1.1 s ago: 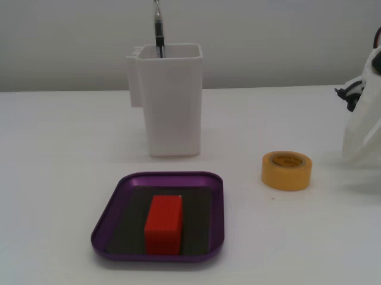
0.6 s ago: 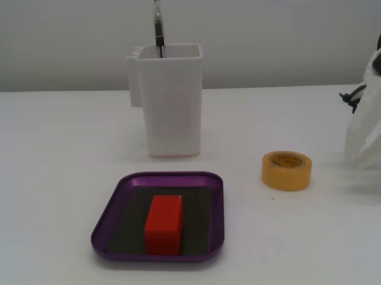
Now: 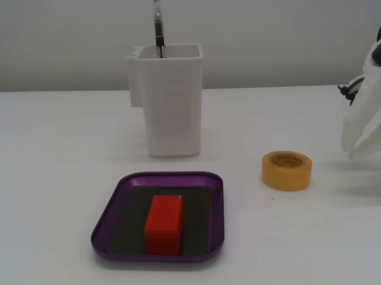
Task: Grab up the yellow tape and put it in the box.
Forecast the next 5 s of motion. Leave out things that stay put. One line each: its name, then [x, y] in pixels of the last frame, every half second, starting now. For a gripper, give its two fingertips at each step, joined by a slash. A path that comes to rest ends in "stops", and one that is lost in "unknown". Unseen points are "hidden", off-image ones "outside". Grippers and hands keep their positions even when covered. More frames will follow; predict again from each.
yellow tape roll: [287, 170] [287, 170] [287, 170] [286, 170] [285, 170] [285, 170] [282, 171] [283, 172] [283, 172] [292, 171] [291, 149]
white robot gripper: [345, 151]/[351, 156] [325, 140]/[356, 150] [295, 155]/[337, 160] [292, 156]/[324, 161] [303, 157]/[321, 162] [303, 157]/[327, 161] [299, 155]/[333, 158] [294, 144]/[329, 145] [285, 144]/[320, 147] [301, 166]/[329, 173] [300, 148]/[316, 162]

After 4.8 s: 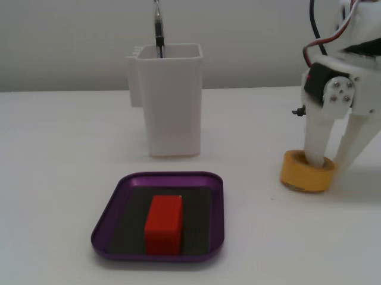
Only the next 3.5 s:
yellow tape roll: [308, 171] [258, 104] [214, 141] [190, 173] [188, 187] stops
white robot gripper: [317, 169]/[333, 180] [266, 107]/[282, 127] [222, 141]/[239, 157] [198, 171]/[218, 181] [177, 157]/[218, 165] outside [308, 124]/[342, 148] [305, 121]/[335, 148]

